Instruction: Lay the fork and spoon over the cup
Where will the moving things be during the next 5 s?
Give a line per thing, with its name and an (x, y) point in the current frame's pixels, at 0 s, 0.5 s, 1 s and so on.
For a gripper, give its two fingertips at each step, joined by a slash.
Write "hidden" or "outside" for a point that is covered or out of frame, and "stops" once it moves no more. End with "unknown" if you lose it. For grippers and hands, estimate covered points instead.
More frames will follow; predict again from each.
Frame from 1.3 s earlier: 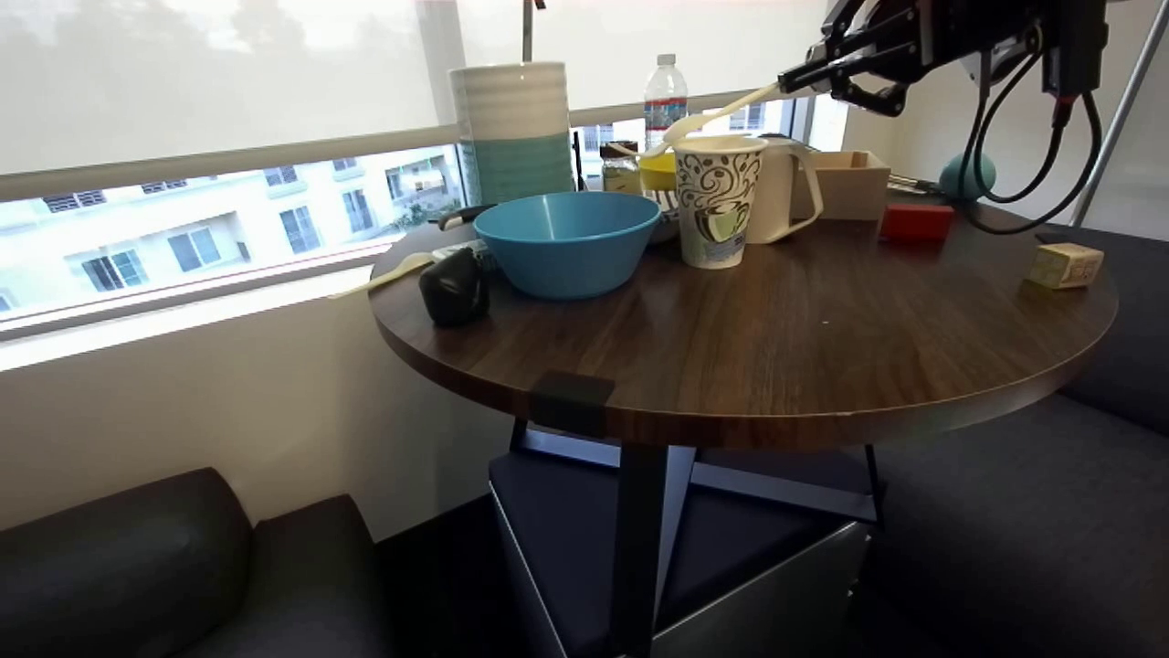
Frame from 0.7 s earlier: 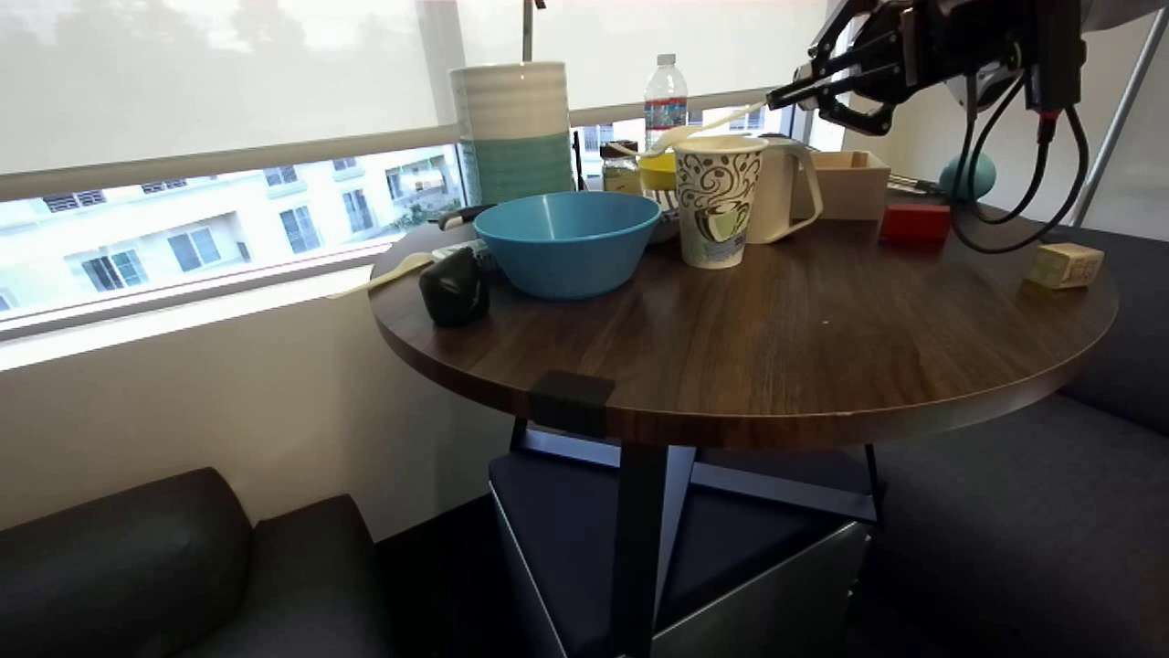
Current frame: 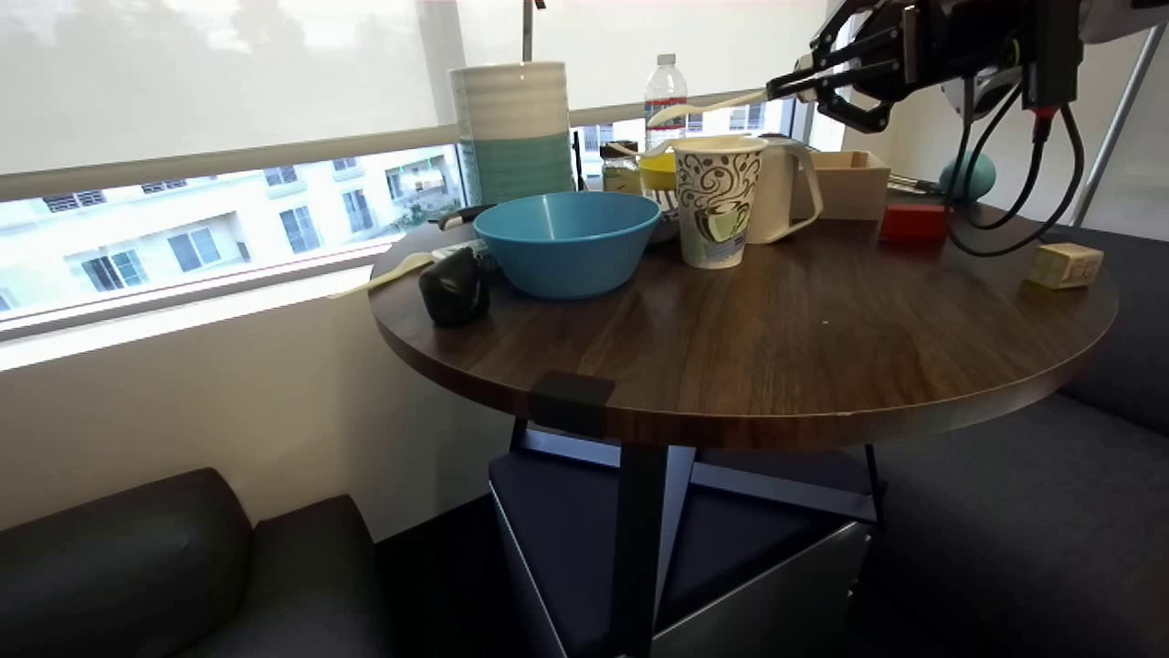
cream plastic spoon: (707, 108) (714, 108) (720, 117) (725, 126) (727, 135) stops
gripper: (772, 100)/(771, 96) (779, 100)/(779, 97) (784, 109)/(783, 105) (787, 116)/(786, 112) (790, 126)/(789, 123) (789, 127)/(788, 123) (787, 128)/(786, 124) (789, 136)/(785, 119) (803, 156)/(785, 91) (845, 75)/outside outside

